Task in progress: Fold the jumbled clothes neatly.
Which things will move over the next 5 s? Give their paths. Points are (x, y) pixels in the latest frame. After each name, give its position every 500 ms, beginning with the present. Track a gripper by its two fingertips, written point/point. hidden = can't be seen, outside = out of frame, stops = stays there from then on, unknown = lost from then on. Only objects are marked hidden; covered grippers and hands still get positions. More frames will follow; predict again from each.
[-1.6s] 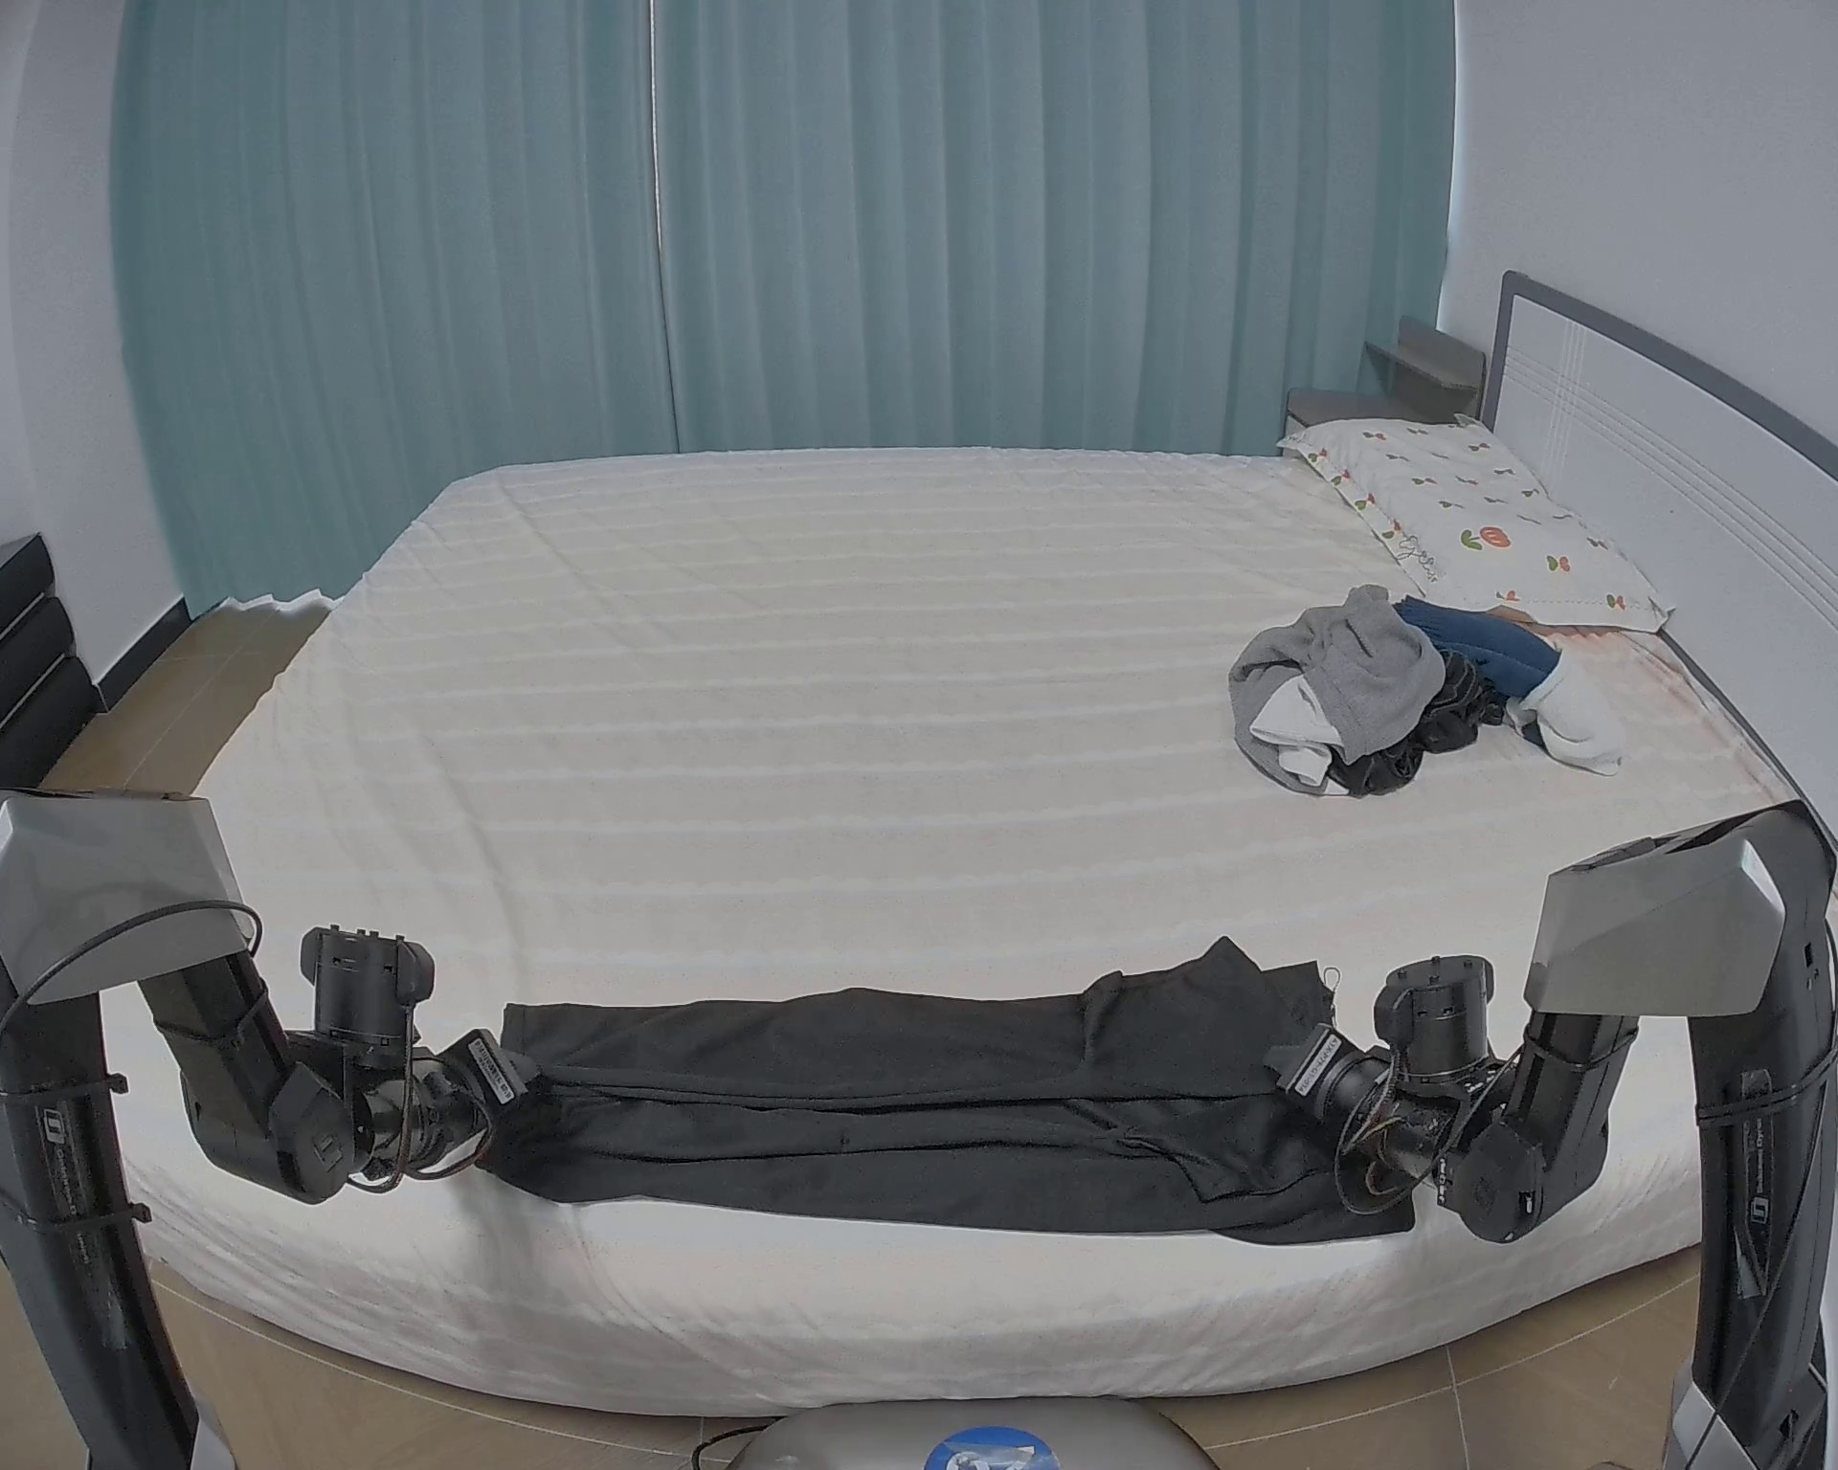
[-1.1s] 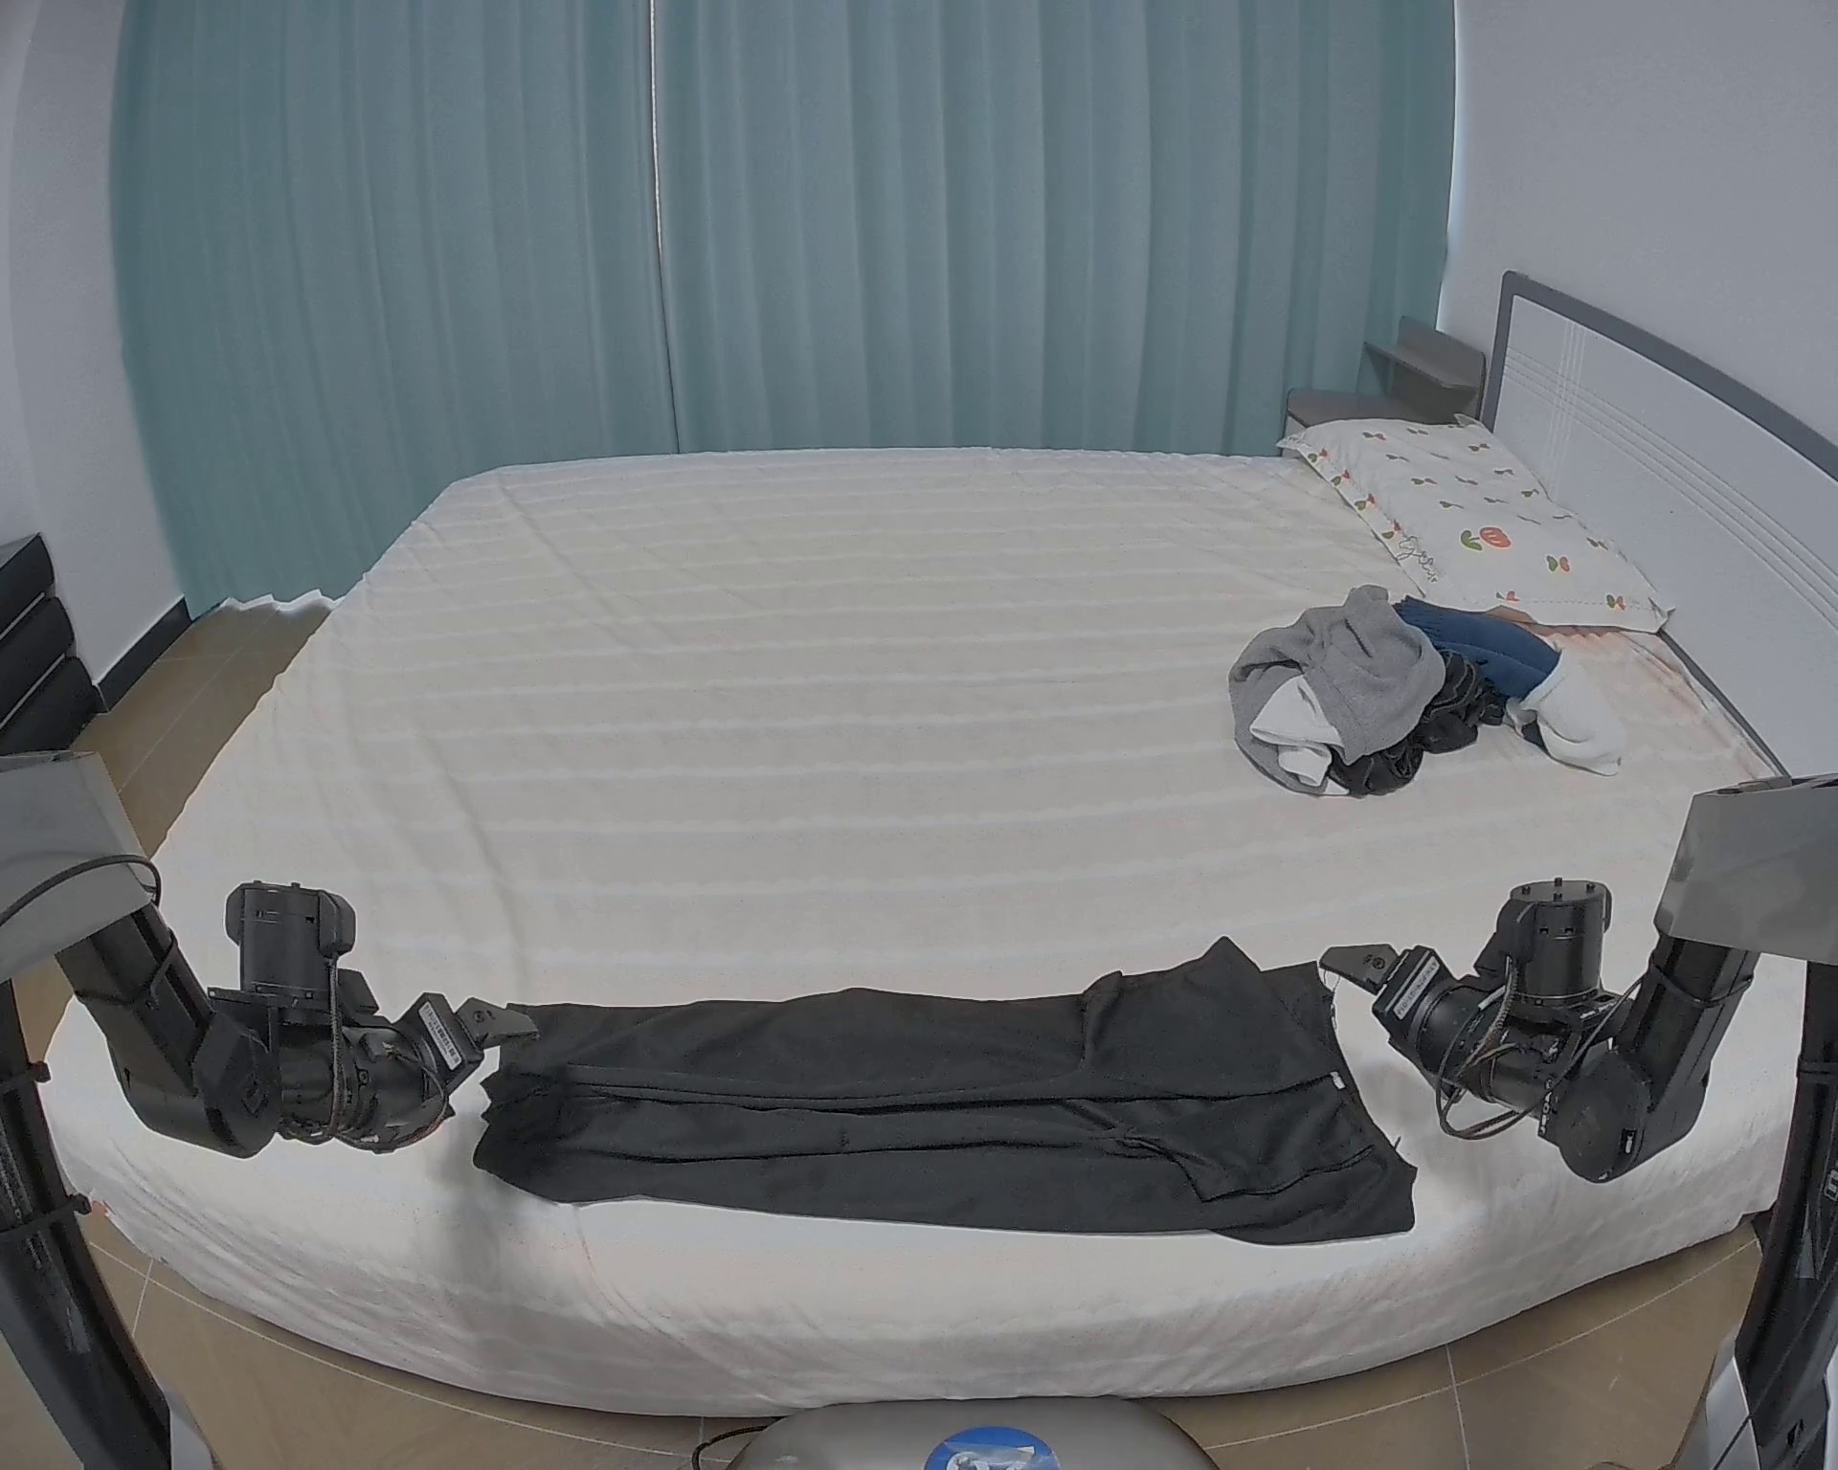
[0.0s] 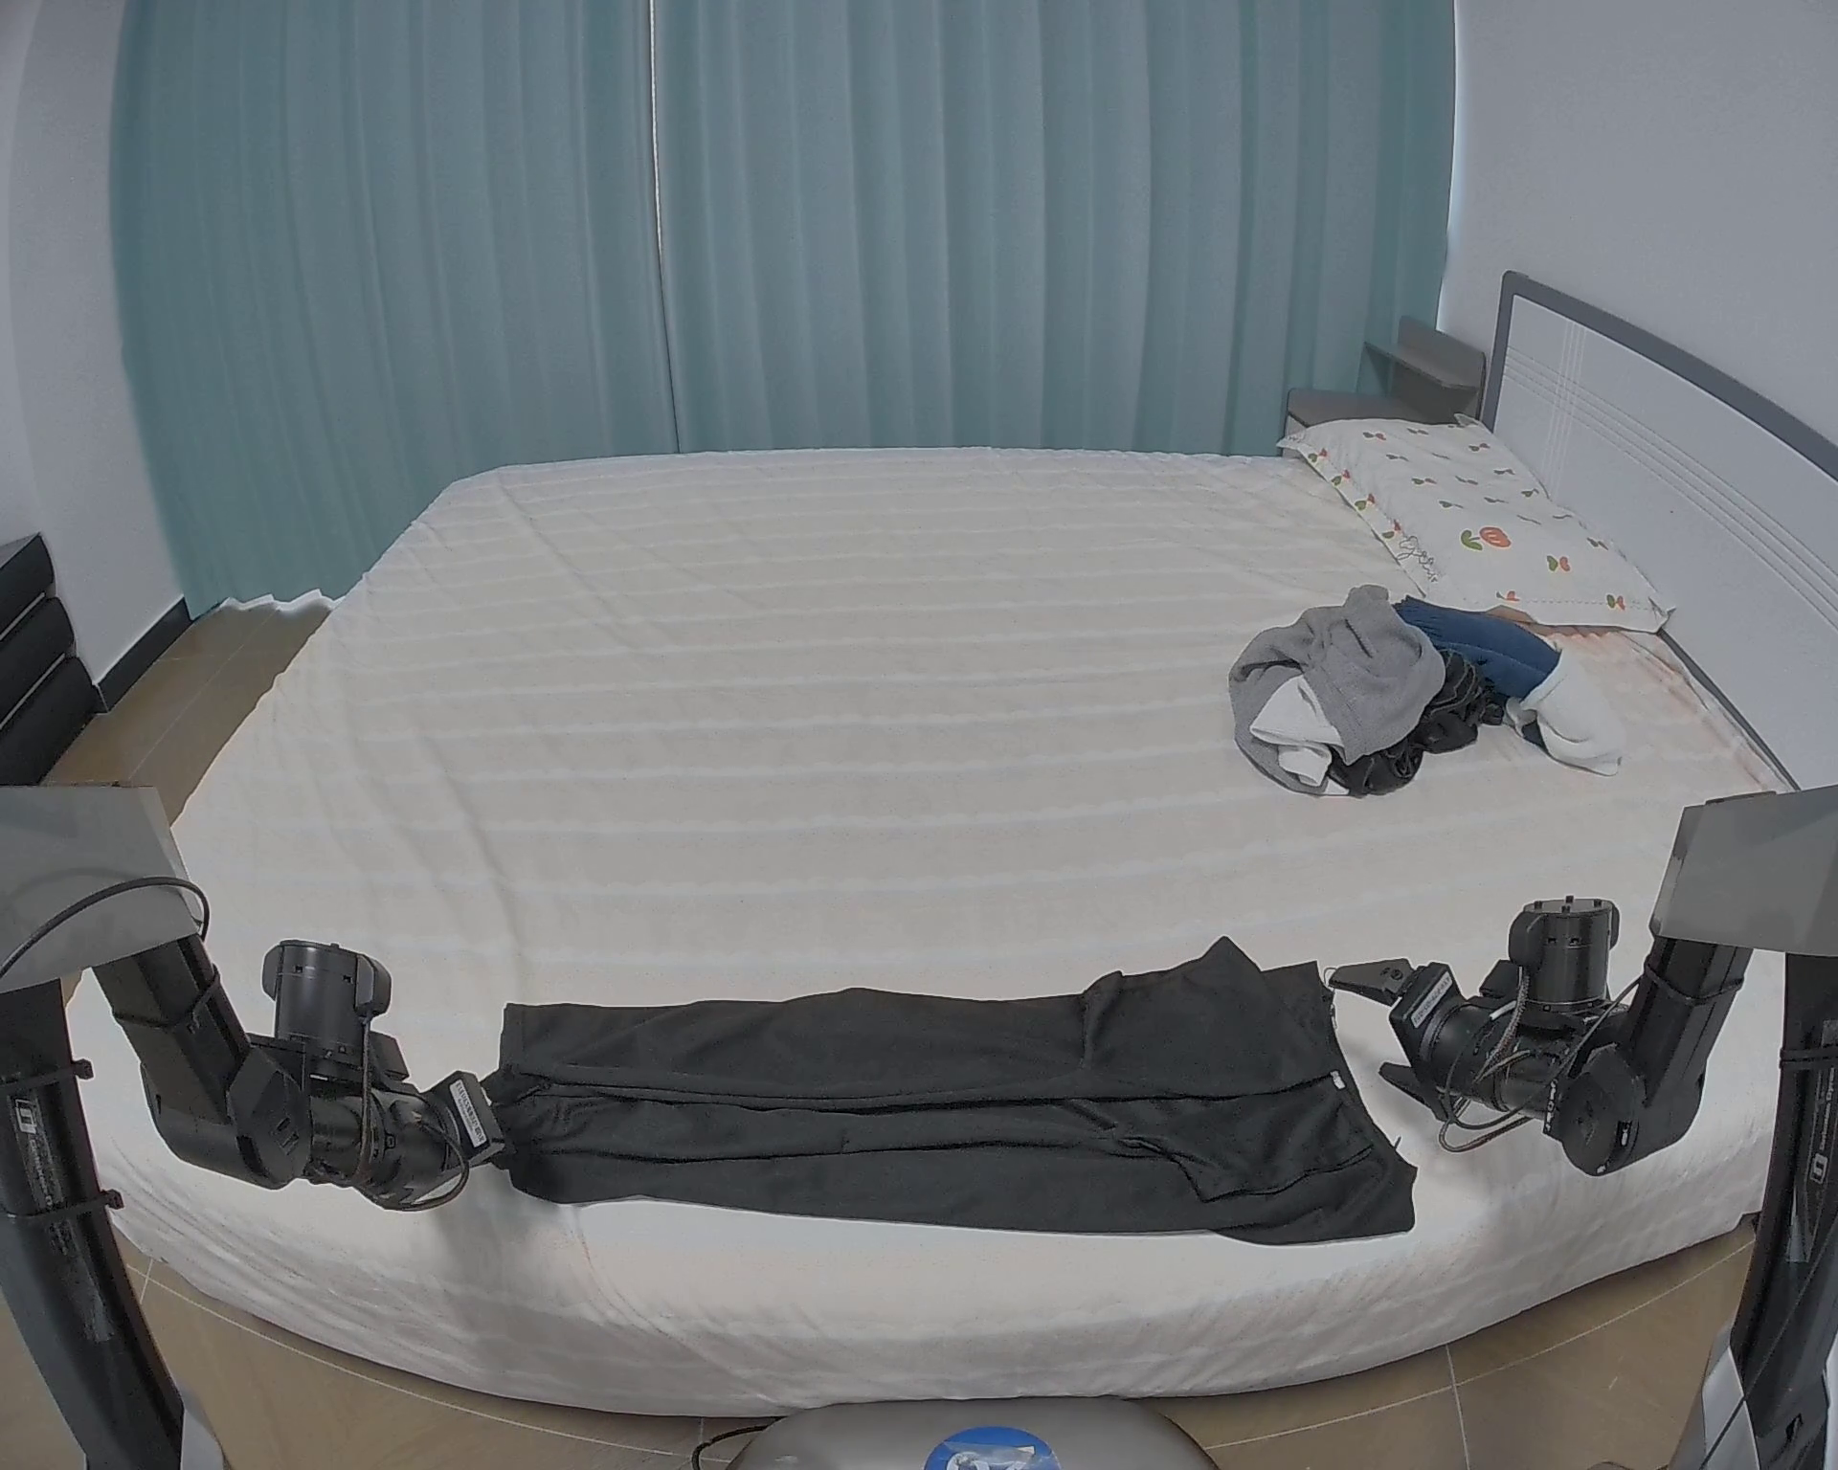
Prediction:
black trousers: (971, 1108) (971, 1108) (971, 1108) (971, 1108) (971, 1108) (971, 1088) (966, 1052) stops
robot's left gripper: (497, 1148)/(509, 1141) (482, 1156)/(487, 1154) (440, 1173)/(533, 1119) (449, 1127)/(521, 1045) (453, 1127)/(524, 1046) stops
robot's right gripper: (1342, 966)/(1388, 1055) (1340, 968)/(1387, 1057) (1317, 981)/(1367, 1070) (1242, 1054)/(1308, 1144) (1229, 1082)/(1306, 1168) (1225, 1076)/(1303, 1162) (1234, 1021)/(1301, 1113) (1228, 1005)/(1293, 1098) (1219, 1030)/(1286, 1120) (1240, 1057)/(1256, 1079) (1247, 1081)/(1250, 1086)

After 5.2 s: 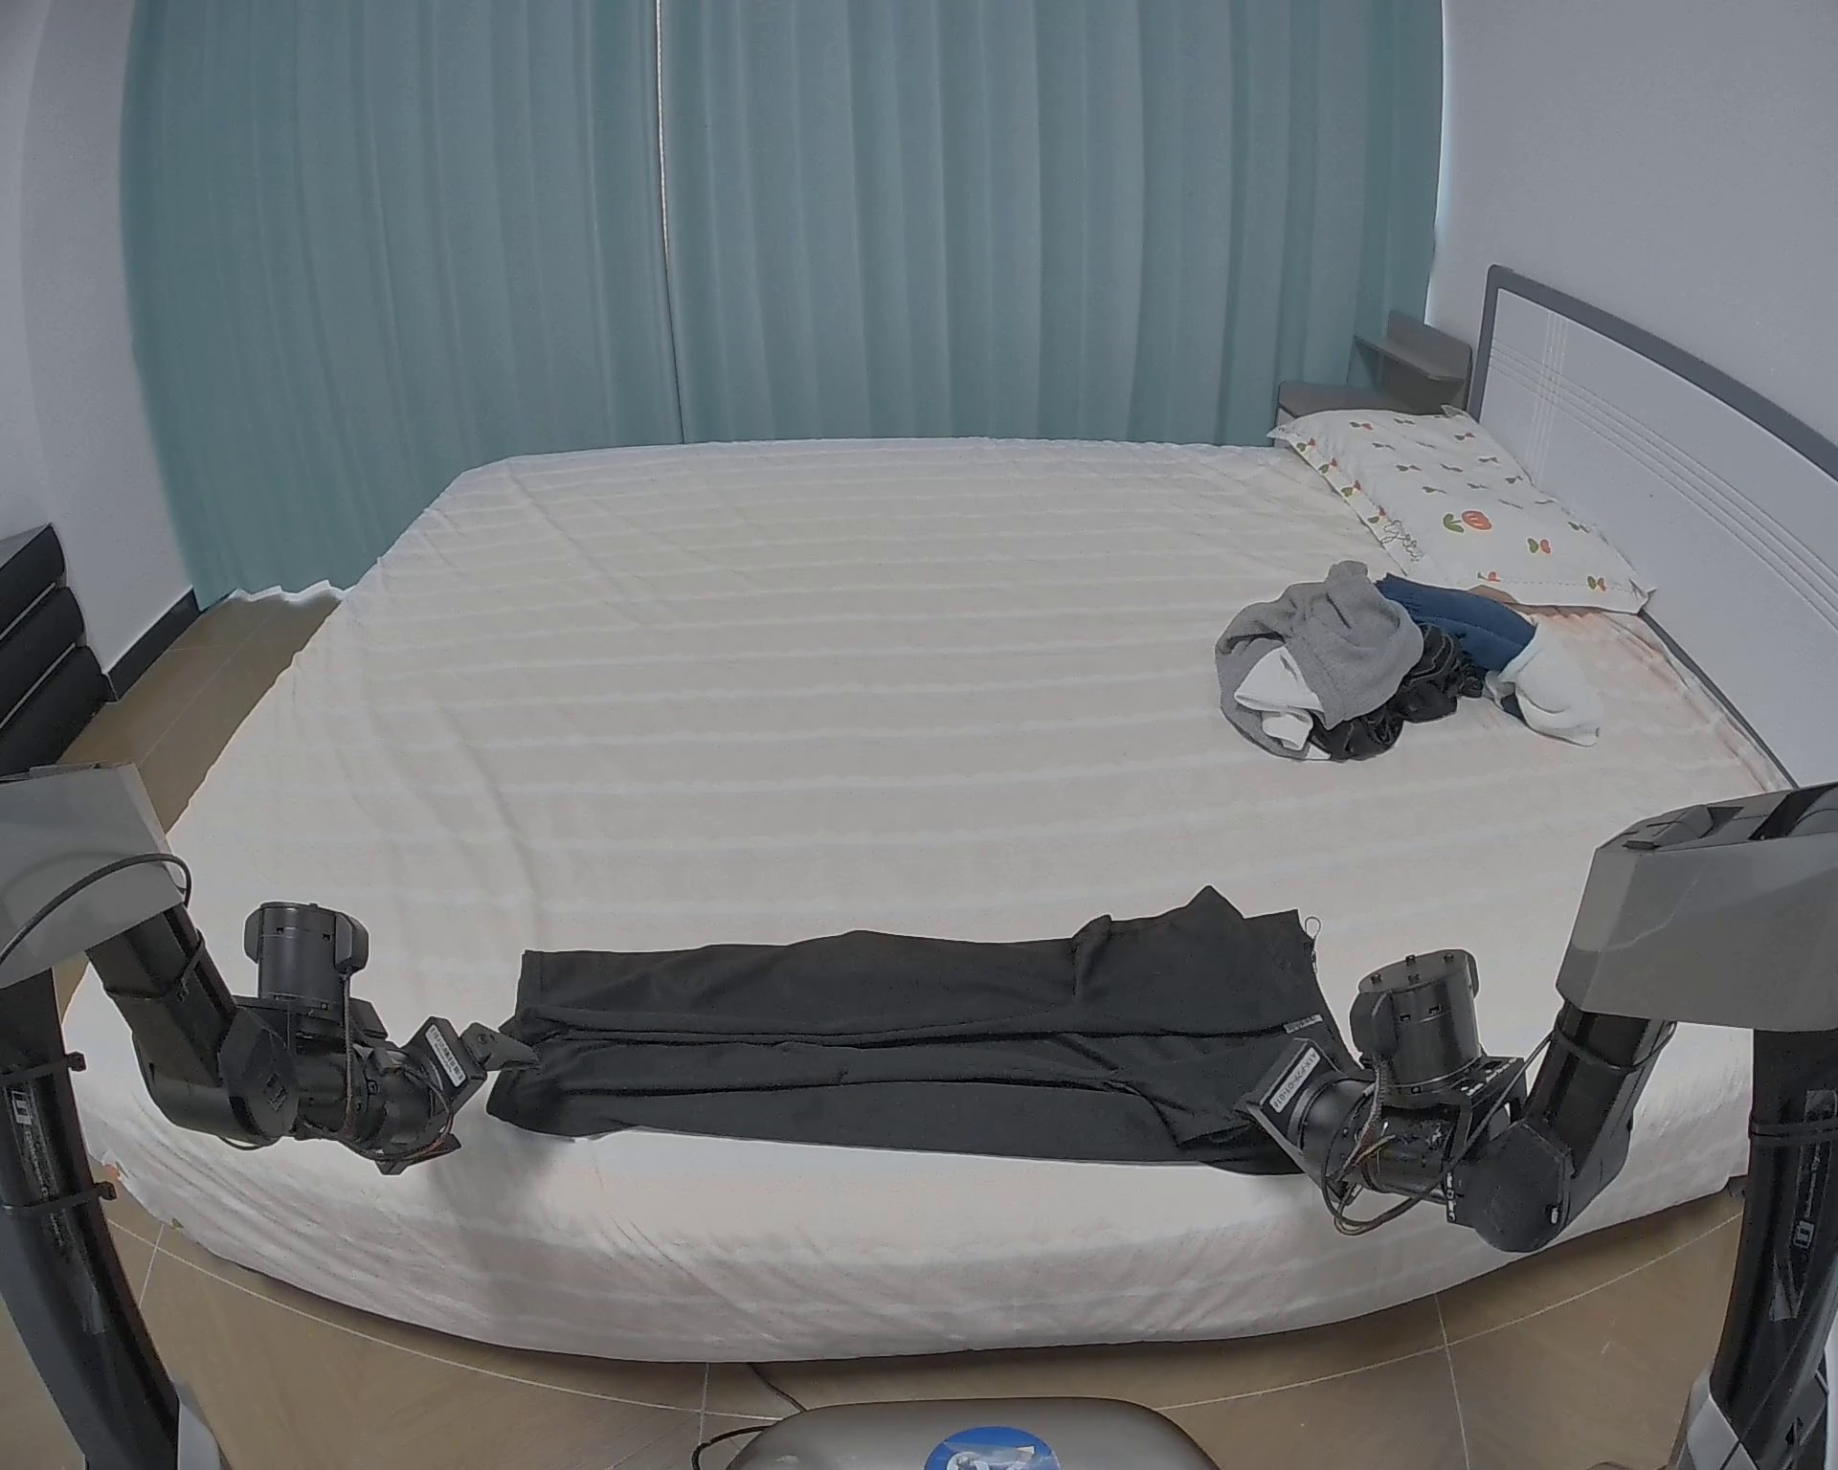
robot's left gripper: (457, 1136)/(532, 1058) (458, 1133)/(533, 1055) (458, 1133)/(533, 1054) (458, 1133)/(533, 1054) (458, 1133)/(533, 1055) (459, 1133)/(534, 1055) (459, 1134)/(534, 1056) (459, 1133)/(534, 1055) (459, 1133)/(534, 1055) (459, 1128)/(534, 1049) (465, 1101)/(531, 1007)
robot's right gripper: (1246, 1091)/(1250, 1095) (1215, 1063)/(1297, 1139) (1247, 954)/(1320, 1042) (1246, 1005)/(1315, 1086) (1314, 990)/(1372, 1073) (1278, 1047)/(1343, 1115) (1308, 1092)/(1312, 1096) (1328, 1095)/(1331, 1099) (1359, 1101)/(1363, 1105) (1337, 1056)/(1409, 1117) (1376, 962)/(1425, 1052)

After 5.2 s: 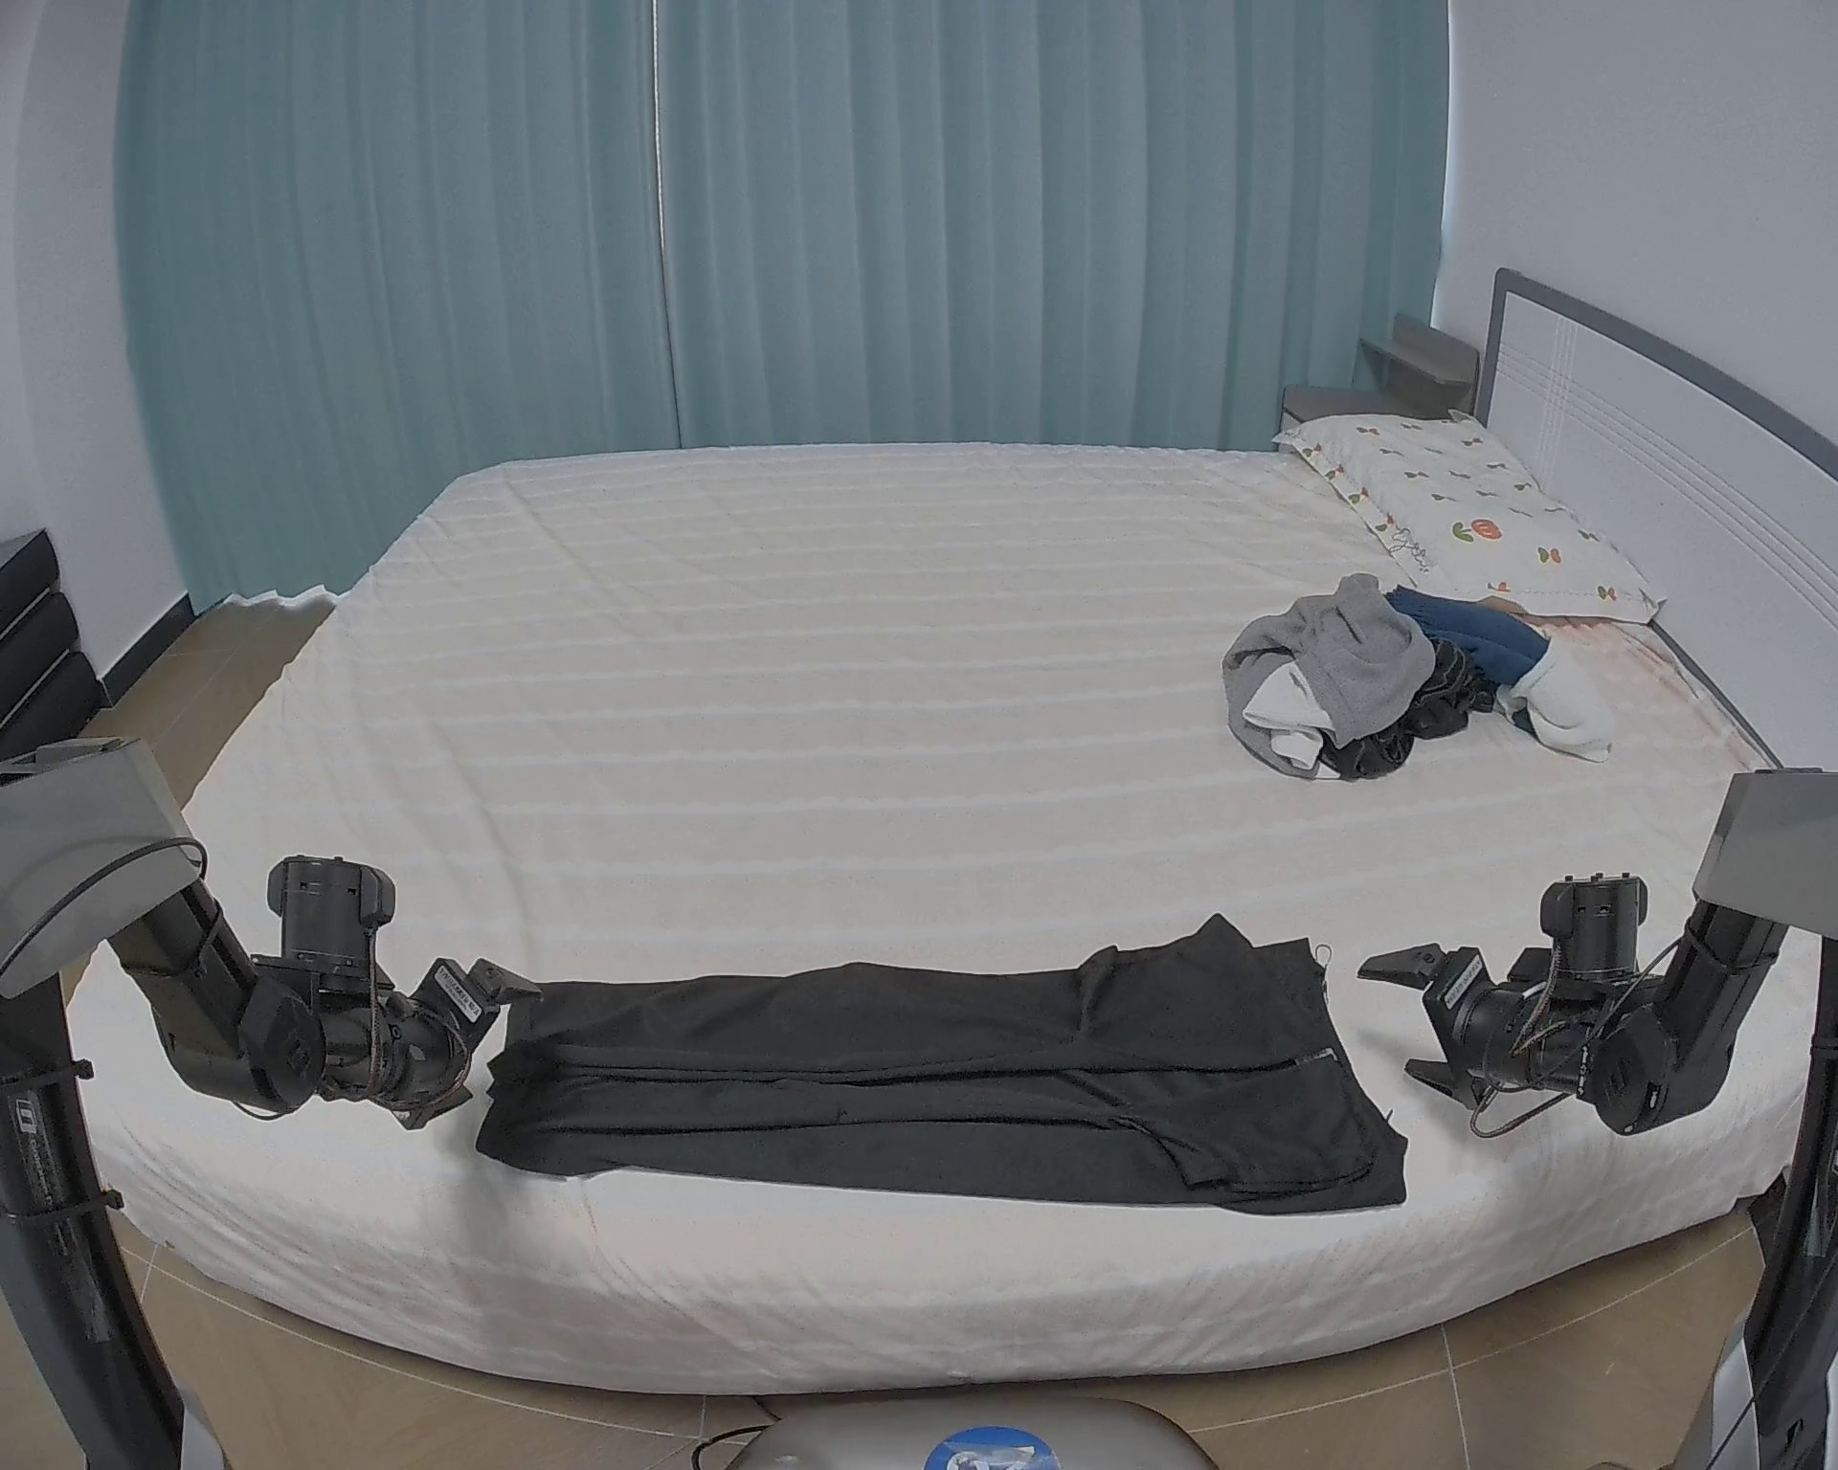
black trousers: (968, 1080) (971, 1105) (971, 1108) (969, 1108) (961, 1111) (925, 1113) (898, 1111) (883, 1101) (881, 1084) (859, 1077) (803, 1088)
robot's left gripper: (466, 1087)/(533, 993) (465, 1073)/(546, 998) (496, 1108)/(585, 1045) (530, 1102)/(570, 1075) (525, 1081)/(533, 1076) (468, 1054)/(475, 1047) (428, 1041)/(434, 1034) (431, 1040)/(437, 1032) (467, 1023)/(473, 1014) (528, 1003)/(536, 995) (644, 1002)/(654, 995)

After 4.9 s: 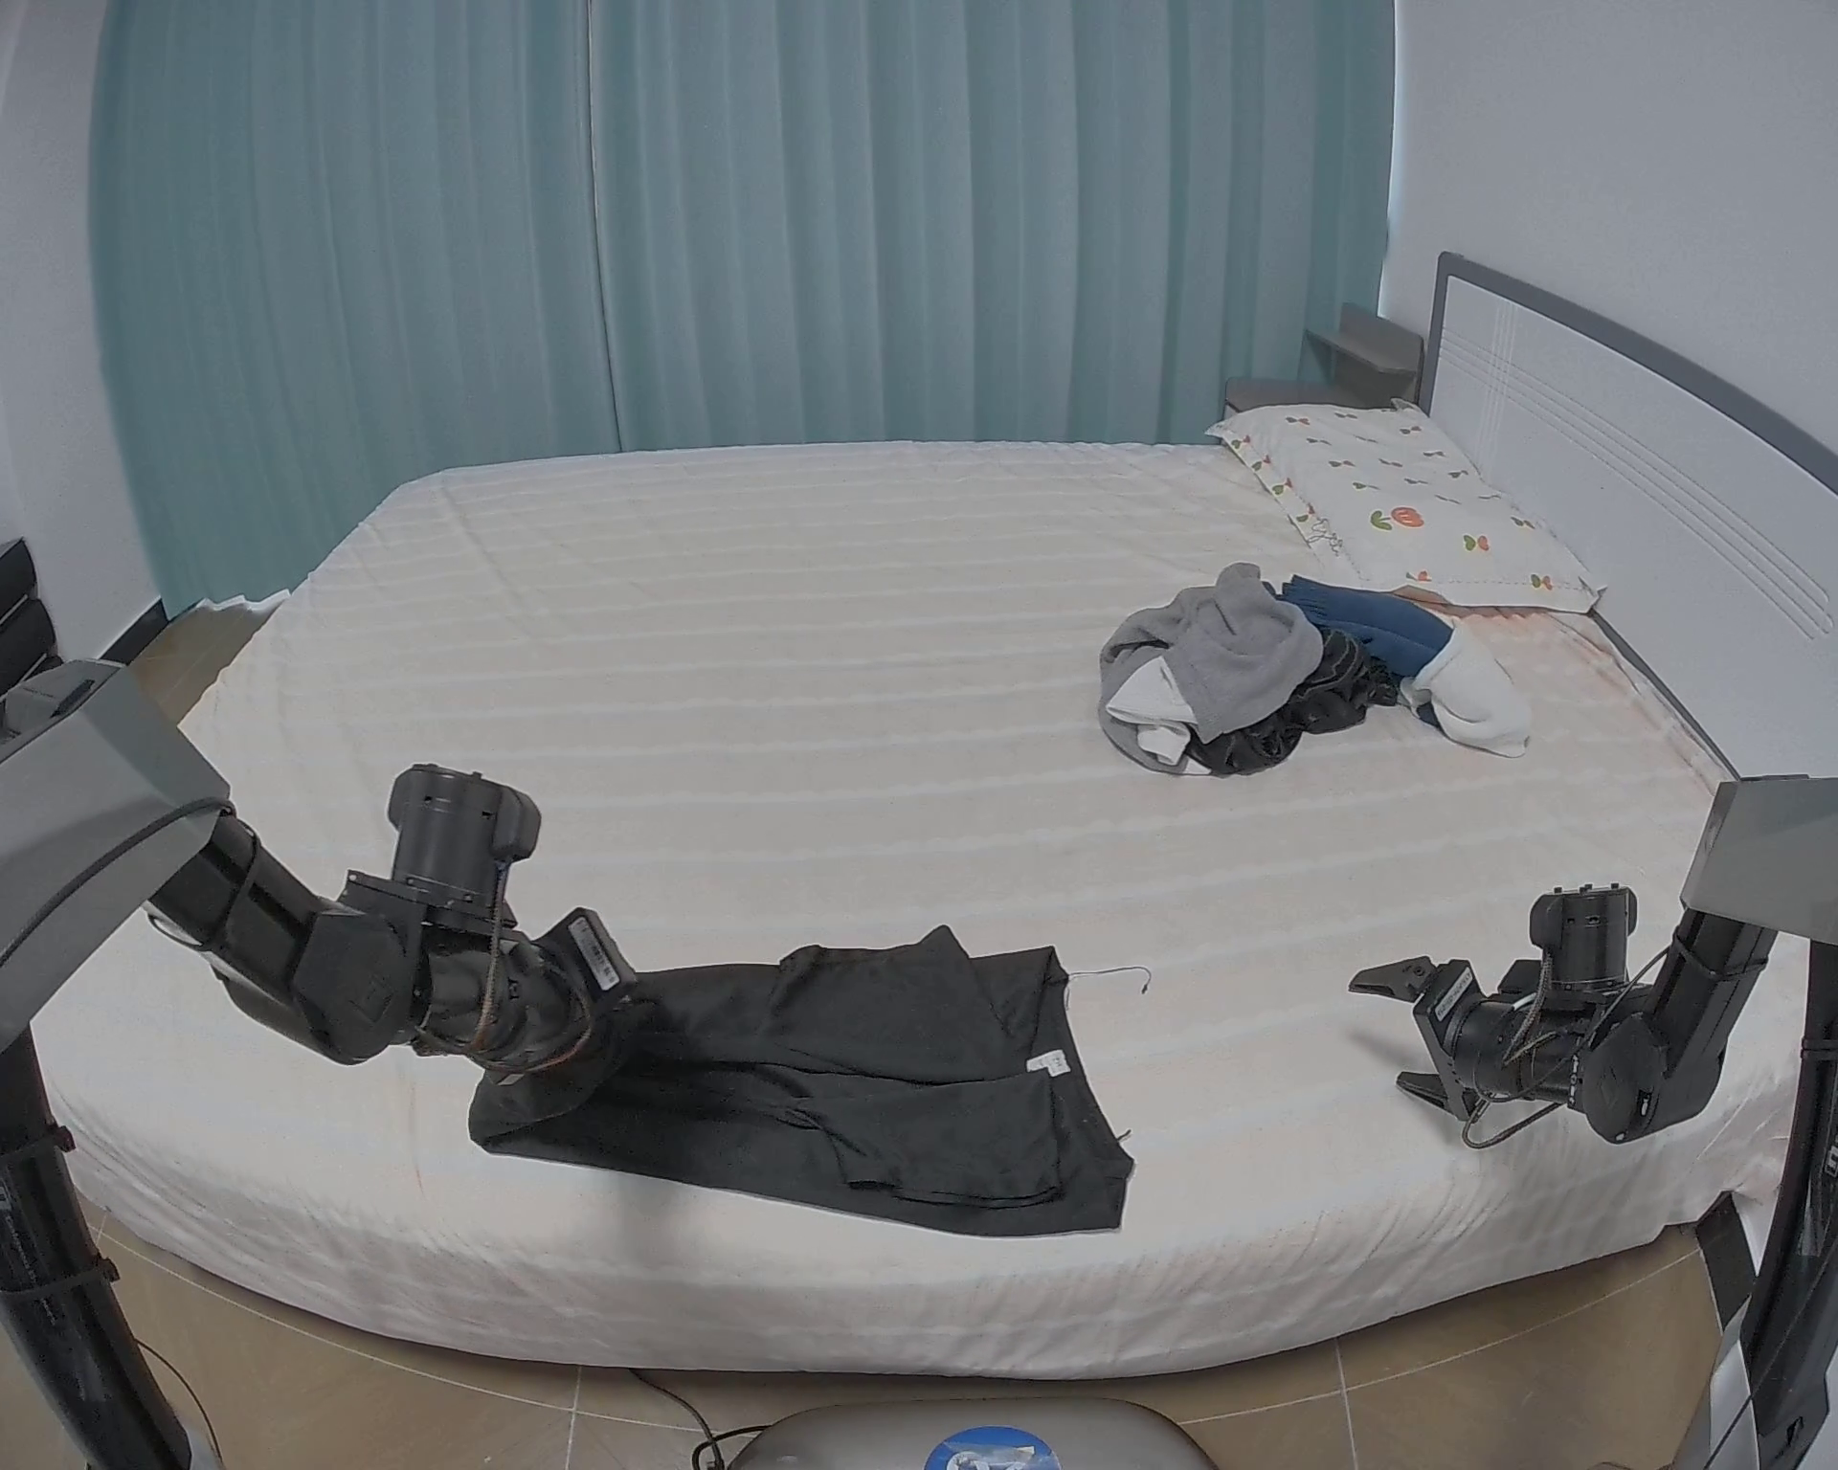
black trousers: (816, 1085) (752, 1098) (689, 1111) (698, 1113) (704, 1108) (750, 1109) (868, 1111) (991, 1111) (1049, 1127) (1054, 1166) (1054, 1166)
robot's left gripper: (612, 1005)/(621, 998) (761, 1008)/(772, 1002) (803, 1043)/(816, 1036) (745, 1052)/(864, 967) (627, 1055)/(716, 946) (495, 1045)/(549, 924) (487, 1055)/(539, 936) stops
robot's right gripper: (1363, 972)/(1407, 1065) (1362, 976)/(1407, 1068) (1360, 979)/(1406, 1069) (1360, 979)/(1406, 1070) (1360, 982)/(1407, 1071) (1355, 989)/(1404, 1076) (1354, 992)/(1403, 1079) (1356, 984)/(1404, 1071) (1271, 953)/(1323, 1043) (1211, 945)/(1273, 1029) (1203, 987)/(1266, 1067)

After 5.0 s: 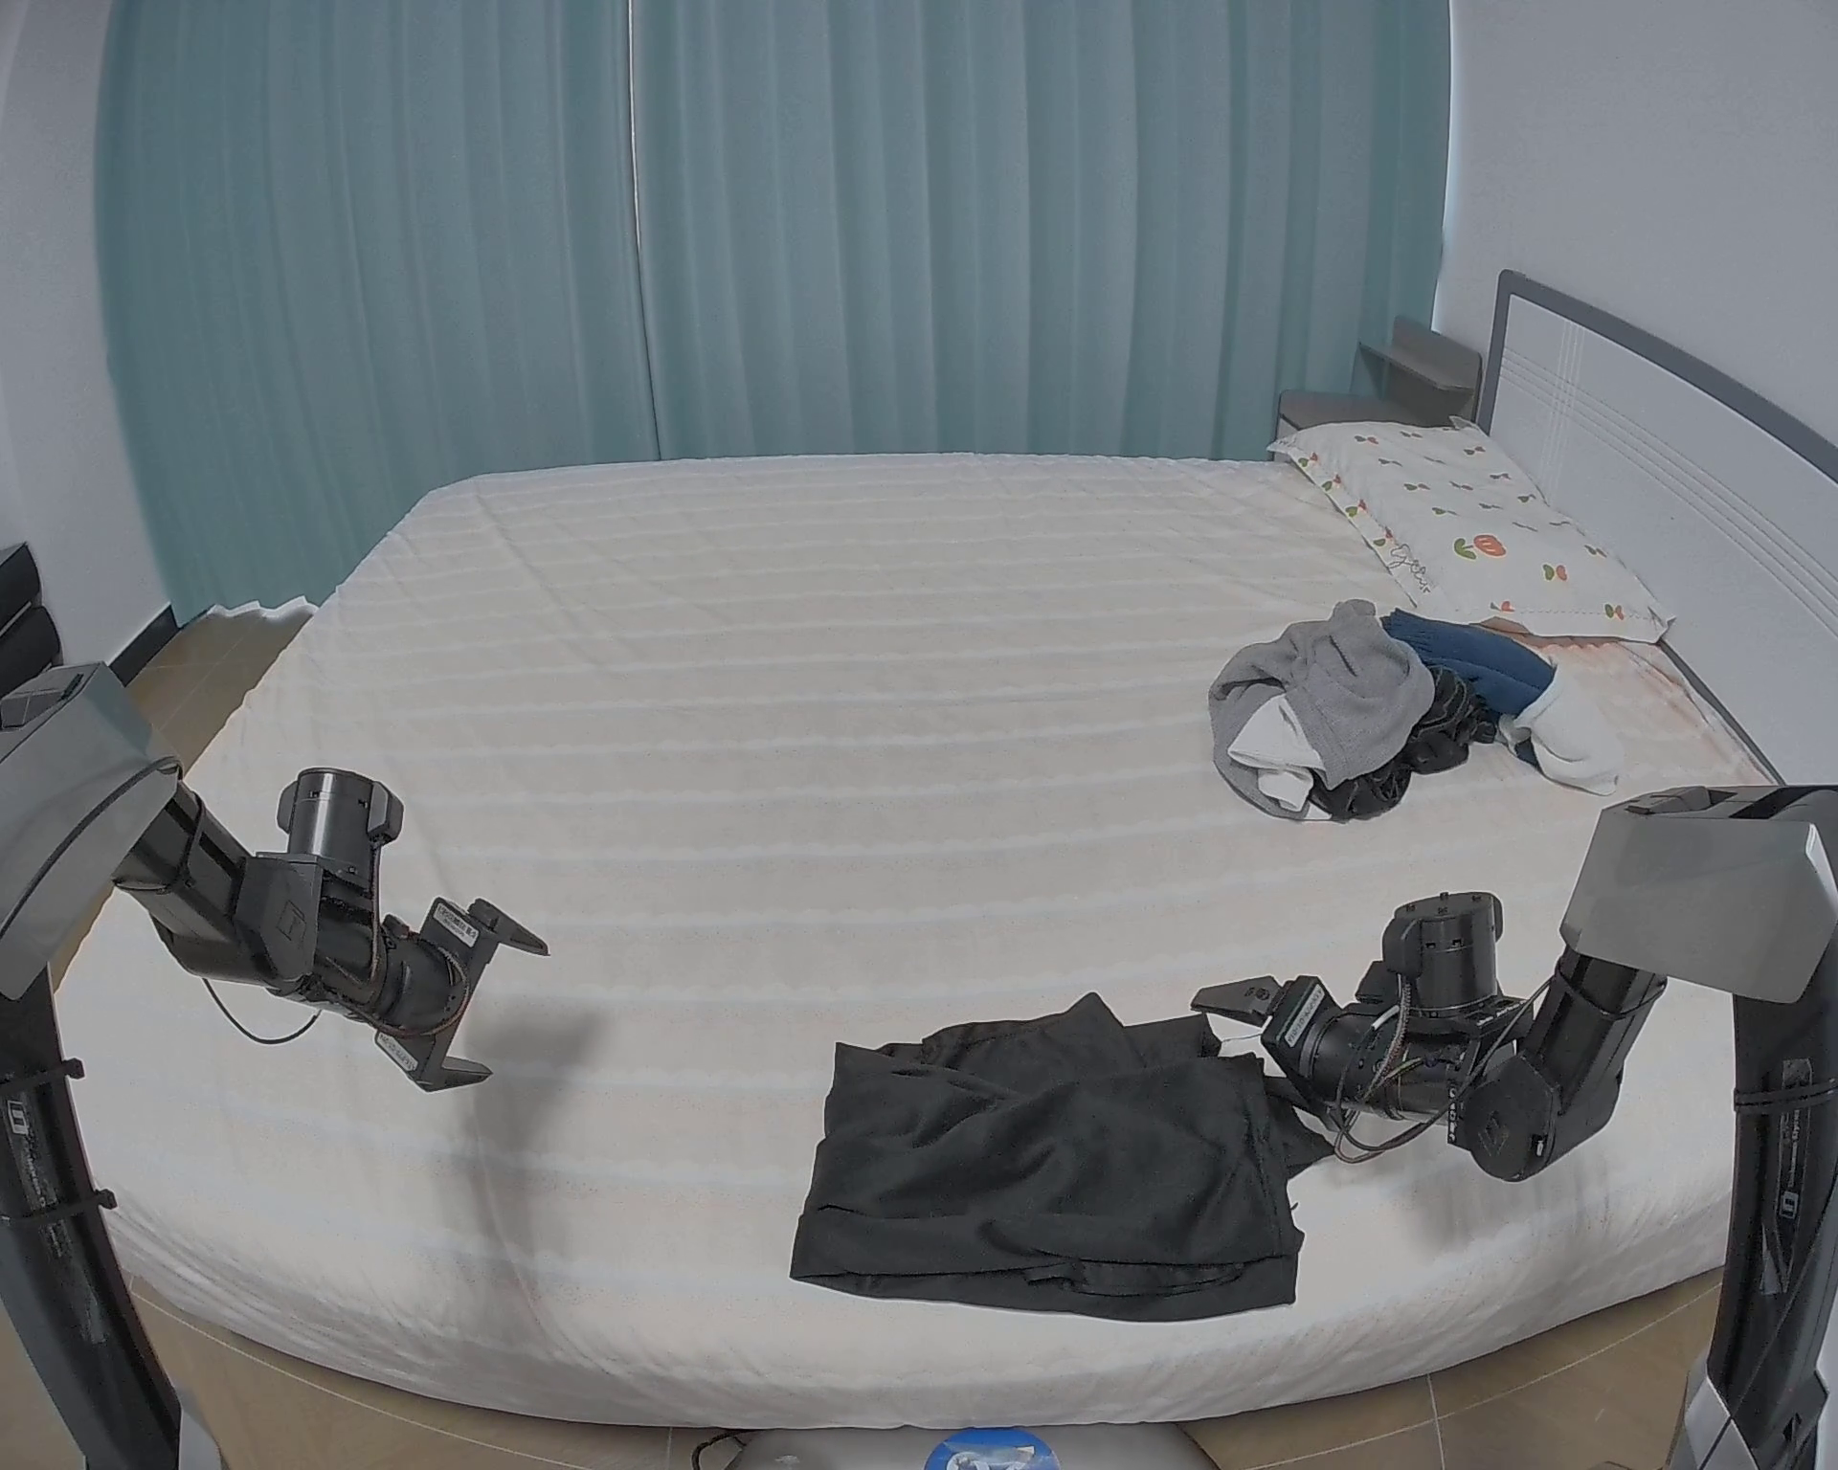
black trousers: (1054, 1166) (1054, 1162) (1060, 1157) (1060, 1160) (1059, 1153) (1053, 1121) stops
robot's right gripper: (1203, 987)/(1266, 1067) (1221, 1031)/(1239, 1049) (1258, 980)/(1261, 985) (1233, 951)/(1277, 1010) (1242, 1036)/(1303, 1095) (1235, 1098)/(1305, 1137) (1269, 1153)/(1273, 1154) (1307, 1189)/(1311, 1190) (1281, 1190)/(1344, 1196) (1270, 1011)/(1338, 1061) (1208, 979)/(1275, 1037)

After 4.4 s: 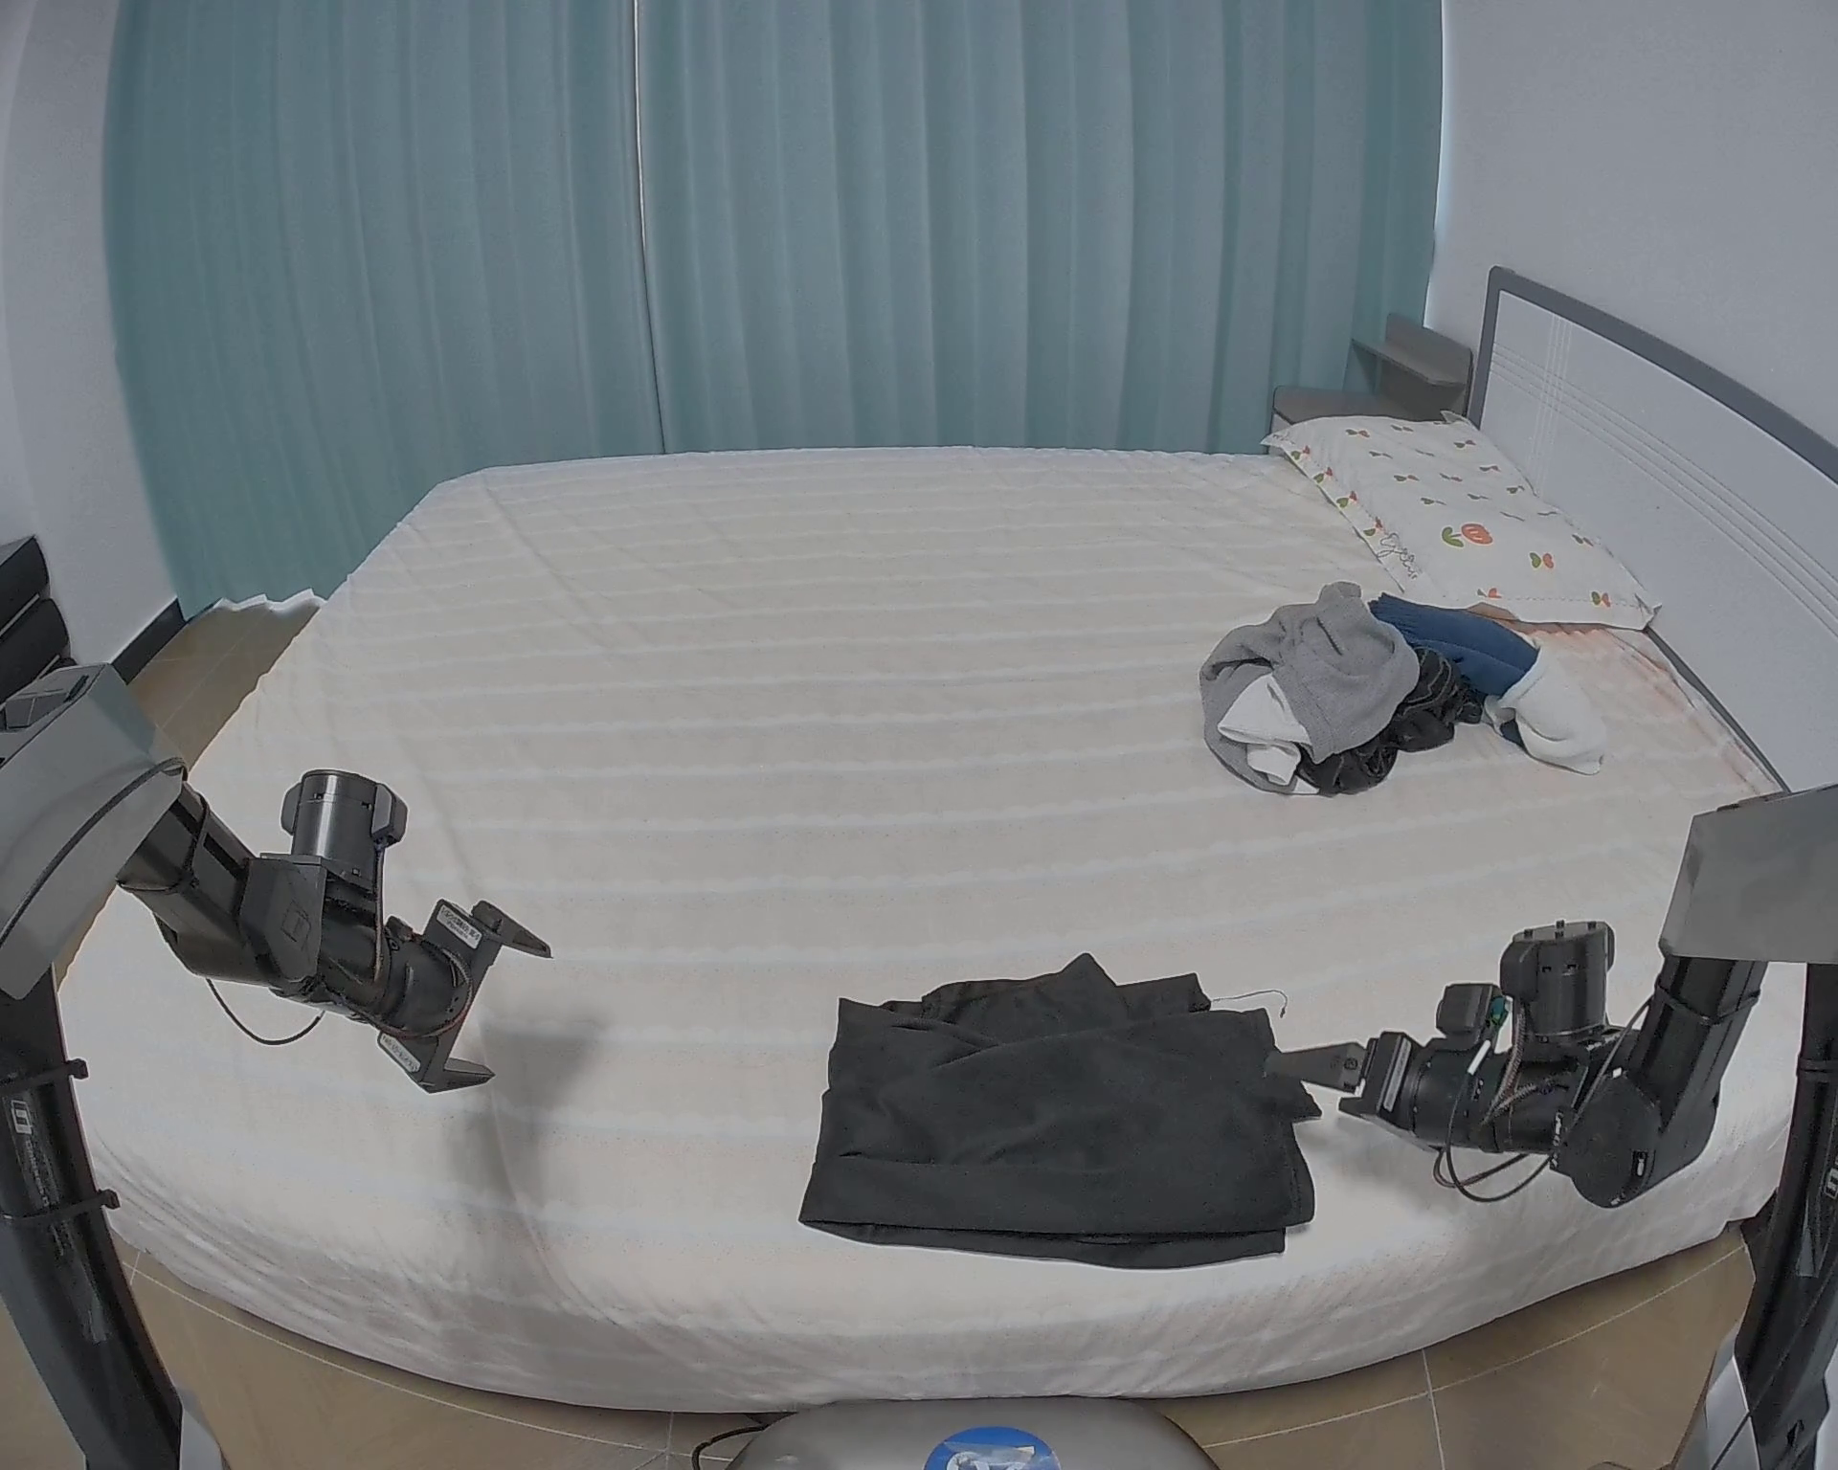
robot's left gripper: (490, 1066)/(544, 951) (490, 1066)/(545, 952) (490, 1066)/(545, 952) (492, 1067)/(546, 952) (492, 1067)/(546, 952) (492, 1067)/(546, 952) (506, 1079)/(563, 965) (508, 1082)/(566, 968) (508, 1083)/(566, 969) (511, 1082)/(569, 968) (555, 1115)/(624, 1002)
robot's right gripper: (1274, 1052)/(1346, 1093) (1212, 979)/(1279, 1036) (1233, 990)/(1252, 1009) (1266, 960)/(1269, 964) (1270, 970)/(1276, 977) (1270, 931)/(1320, 1009) (1260, 1069)/(1321, 1119) (1290, 1166)/(1295, 1167) (1312, 1190)/(1319, 1191) (1304, 1100)/(1370, 1134) (1333, 989)/(1375, 1060)

